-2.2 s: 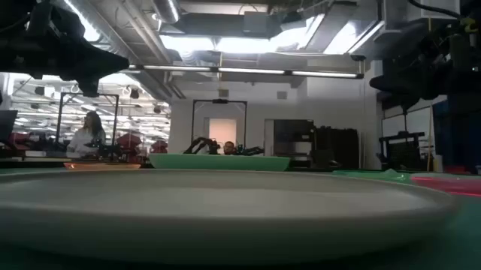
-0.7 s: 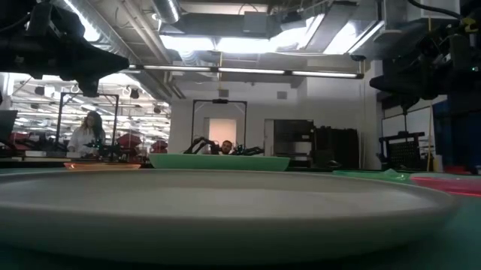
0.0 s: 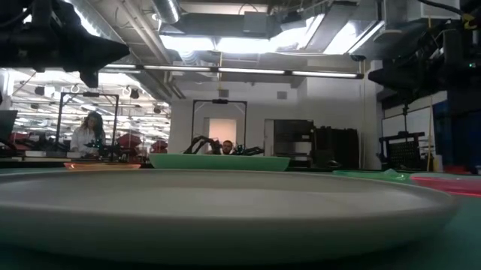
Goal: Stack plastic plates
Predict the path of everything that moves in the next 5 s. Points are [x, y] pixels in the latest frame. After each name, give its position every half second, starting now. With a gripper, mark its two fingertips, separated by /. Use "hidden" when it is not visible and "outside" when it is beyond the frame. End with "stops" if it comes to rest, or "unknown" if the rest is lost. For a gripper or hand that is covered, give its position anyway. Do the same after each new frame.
large grey plate: [209, 214] [209, 214] [209, 214] [209, 214] [209, 214] [209, 214] [209, 214] [210, 214] [217, 218] [222, 221] [223, 222]
light green deep plate: [219, 163] [219, 163] [219, 163] [219, 163] [219, 163] [219, 163] [220, 163] [224, 162] [238, 158] [251, 155] [261, 155]
robot's left gripper: [128, 49]/[127, 48] [129, 43]/[129, 42] [138, 43]/[137, 43] [144, 57]/[143, 57] [147, 70]/[147, 70] [150, 75]/[150, 75] stops
robot's right gripper: [370, 77]/[369, 77] [362, 81]/[362, 82] [336, 79]/[336, 79] [309, 92]/[309, 93] [286, 111]/[286, 111] [272, 140]/[280, 143] [271, 163]/[279, 165] [273, 163]/[276, 164] [275, 160]/[275, 160] [274, 131]/[274, 131] [279, 127]/[279, 127]

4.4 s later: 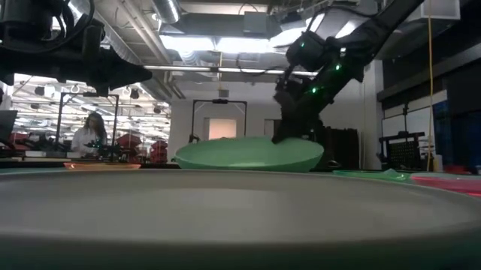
light green deep plate: [250, 155] [259, 155] [266, 156] [269, 158] [271, 157] [270, 160] [273, 158] [275, 149] [270, 130] [249, 141] [229, 158]
robot's left gripper: [150, 74]/[150, 74] [150, 75]/[150, 75] [150, 75]/[150, 75] [150, 75]/[150, 75] [150, 75]/[150, 75] [150, 70]/[150, 70] [150, 67]/[150, 66] [150, 67]/[150, 66] [150, 67]/[150, 67] [150, 70]/[150, 69] [143, 74]/[136, 66]
robot's right gripper: [274, 140]/[274, 140] [277, 124]/[277, 124] [287, 159]/[288, 159] [290, 168]/[295, 168] [292, 175]/[293, 175] [290, 158]/[290, 158] [289, 151]/[289, 151] [286, 137]/[286, 137] [268, 116]/[268, 116] [250, 135]/[250, 135] [241, 129]/[241, 132]

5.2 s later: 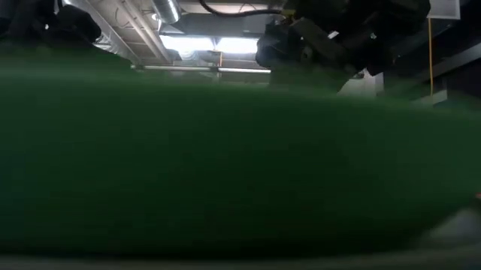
large grey plate: [224, 223] [224, 223] [224, 223] [224, 223] [192, 216] [140, 202] [134, 198] [134, 198] [149, 194] [188, 185] [199, 183]
light green deep plate: [224, 161] [222, 158] [221, 154] [220, 153] [189, 154] [138, 156] [132, 155] [135, 156] [152, 158] [186, 160] [197, 160]
robot's left gripper: [137, 75]/[129, 65] [117, 70]/[103, 59] [109, 68]/[93, 56] [110, 73]/[95, 61] [111, 73]/[96, 61] [105, 73]/[88, 60] outside outside outside [66, 202]/[24, 203] [116, 188]/[90, 190]
robot's right gripper: [240, 126]/[241, 134] [331, 100]/[325, 116] outside outside outside/[427, 211] [333, 185]/[321, 205] [342, 192]/[331, 207] [351, 193]/[338, 210] [350, 193]/[339, 211] [376, 141]/[365, 157] [396, 120]/[388, 130]

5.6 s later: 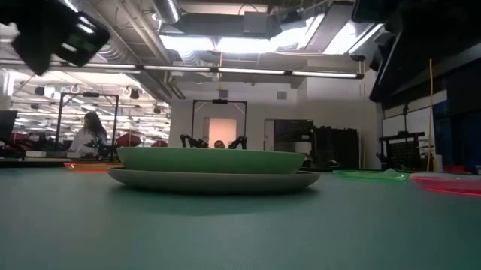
robot's left gripper: [43, 73]/outside [62, 86]/[23, 77] [79, 94]/[47, 88] [66, 92]/[20, 75] [15, 103]/outside outside outside outside outside outside outside
robot's right gripper: [382, 88]/[374, 99] [396, 92]/[388, 107] outside [472, 108]/[447, 118] [378, 60]/[370, 77] [339, 40]/[333, 55] [334, 44]/[330, 58] [334, 44]/[330, 58] [331, 46]/[328, 59] stops

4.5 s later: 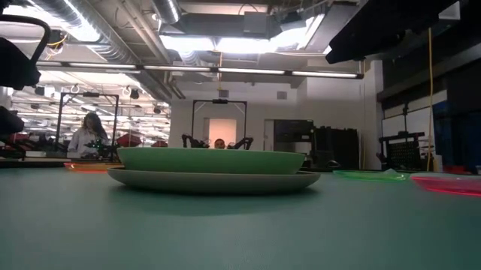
dark teal plate: hidden hidden hidden [137, 49] [188, 101] [217, 139] [213, 149] hidden hidden hidden hidden
robot's left gripper: outside outside [71, 73]/[70, 72] [165, 68]/[165, 67] [192, 108]/[192, 107] [196, 132]/[197, 132] [187, 116]/[187, 116] [164, 81]/[157, 77] [149, 68]/[139, 62] stops
robot's right gripper: [330, 49]/[328, 61] [330, 49]/[328, 61] [330, 49]/[328, 61] [328, 48]/[327, 60] [327, 48]/[326, 56] [327, 47]/[326, 57] [347, 54]/[340, 66] [437, 100]/[419, 110] outside outside outside

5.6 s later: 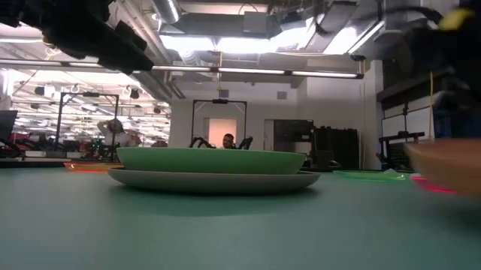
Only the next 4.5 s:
terracotta plate: [460, 167] [369, 149] [277, 131] [220, 131] [221, 151] hidden hidden hidden hidden hidden
translucent pink plate: [453, 184] [453, 184] [453, 184] [453, 184] [453, 184] [453, 184] [453, 184] [451, 184] [407, 173] [337, 145]
robot's left gripper: [149, 65]/[138, 59] [133, 36]/[120, 28] [132, 27]/[120, 18] [131, 28]/[119, 19] [132, 28]/[119, 19] [133, 26]/[121, 17] [134, 27]/[123, 18] [134, 28]/[123, 19] [134, 28]/[123, 19] [132, 31]/[120, 22]
robot's right gripper: outside [355, 75]/[355, 75] [276, 99]/[276, 99] [260, 134]/[260, 134] [260, 135]/[267, 138] [348, 122]/[352, 125] [427, 178]/[435, 172] [435, 194]/[438, 189] [414, 182]/[414, 182] [339, 131]/[339, 131]

